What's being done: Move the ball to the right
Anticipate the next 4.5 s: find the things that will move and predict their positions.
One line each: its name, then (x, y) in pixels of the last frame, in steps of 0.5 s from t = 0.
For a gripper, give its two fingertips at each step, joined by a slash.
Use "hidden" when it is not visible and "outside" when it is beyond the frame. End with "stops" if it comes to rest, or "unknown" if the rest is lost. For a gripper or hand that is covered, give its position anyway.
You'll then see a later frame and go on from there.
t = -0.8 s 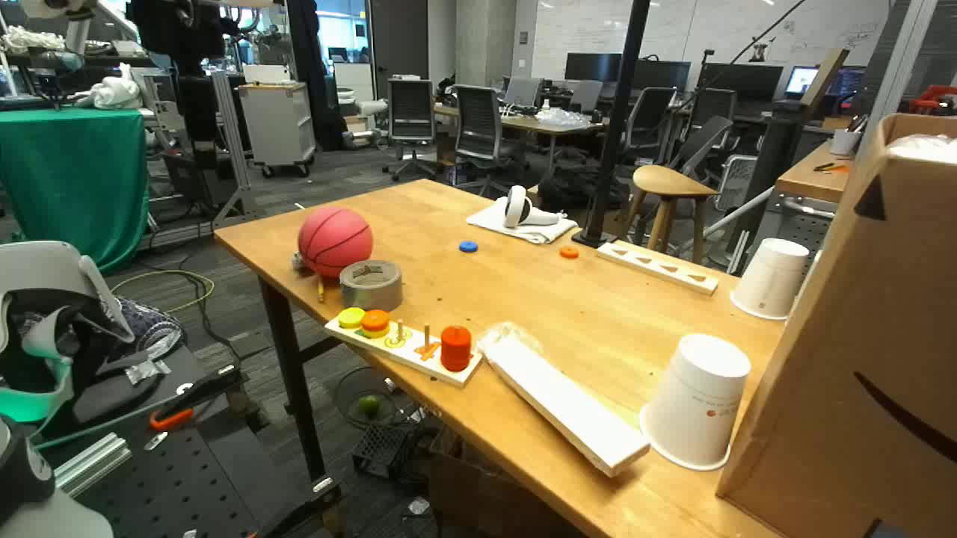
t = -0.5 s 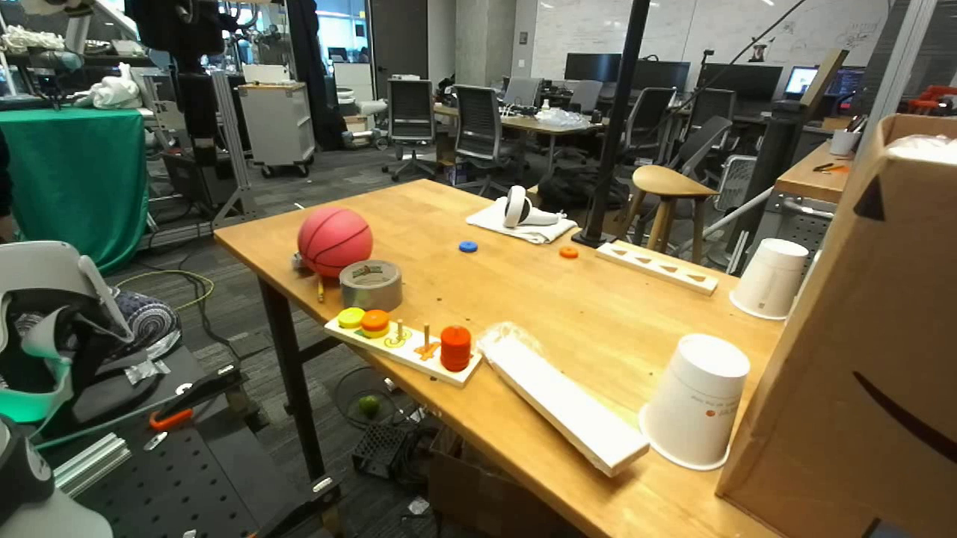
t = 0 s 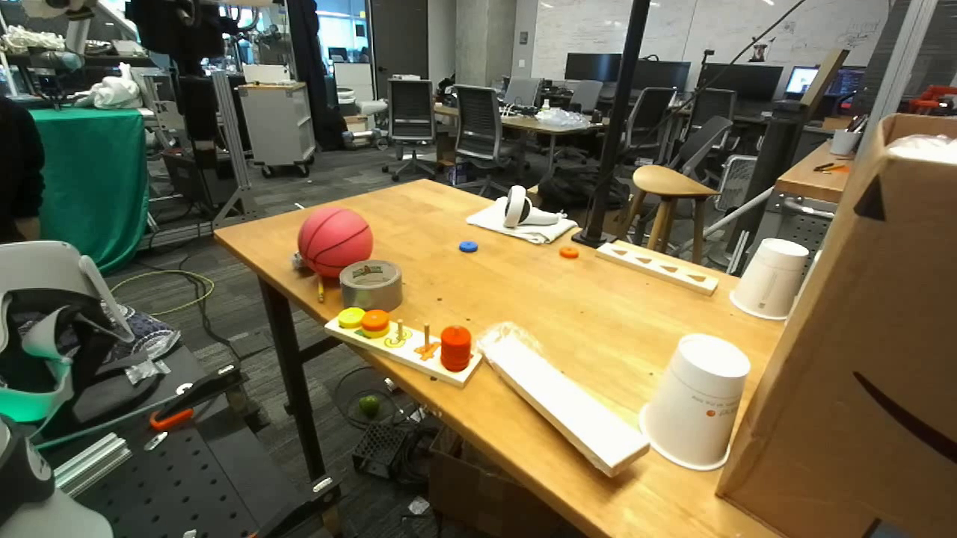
small pink basketball: (335, 244) (335, 244) (335, 244) (335, 244) (361, 244) (420, 244) (503, 253) (574, 266) (616, 279) (670, 319)
gripper: (210, 166)/(199, 141) (225, 166)/(197, 143) (233, 178)/(187, 160) (245, 222)/(188, 210) (321, 230)/(264, 226) (415, 160)/(361, 174) (339, 183)/(287, 188) (302, 214)/(253, 211) (298, 232)/(250, 225) (346, 215)/(300, 209)

